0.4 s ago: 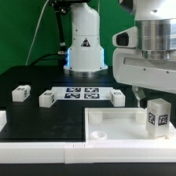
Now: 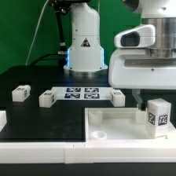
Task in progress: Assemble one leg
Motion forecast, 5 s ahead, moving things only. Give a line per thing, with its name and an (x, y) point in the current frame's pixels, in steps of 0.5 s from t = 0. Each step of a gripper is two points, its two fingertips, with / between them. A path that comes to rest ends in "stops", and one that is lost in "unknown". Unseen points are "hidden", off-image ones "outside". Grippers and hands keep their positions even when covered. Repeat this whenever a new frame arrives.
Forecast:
gripper: (146, 110)/outside (145, 113)/(174, 108) (153, 111)/(167, 110) (150, 109)/(165, 113) (152, 109)/(162, 114) (144, 107)/(174, 116) (144, 112)/outside (143, 114)/(174, 110) (151, 112)/(167, 112) (153, 111)/(165, 115) (150, 109)/(169, 117)

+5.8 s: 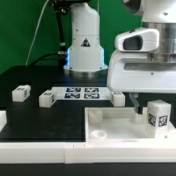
white table leg with tags: (158, 120) (158, 120) (159, 119) (158, 119) (157, 120) (157, 120) (157, 120) (156, 120) (148, 119) (137, 117) (133, 117)
white square tabletop: (130, 128) (130, 128) (130, 127) (130, 125) (129, 127) (129, 127) (129, 127) (129, 127) (122, 125) (113, 122) (109, 122)
gripper: (143, 114)/outside (141, 116)/(170, 112) (150, 113)/(166, 114) (153, 111)/(165, 117) (149, 109)/(170, 120) (145, 110)/outside (139, 115)/(171, 114) (144, 115)/(165, 113) (147, 112)/(163, 115) (130, 107)/(141, 114) (122, 104)/(145, 118)

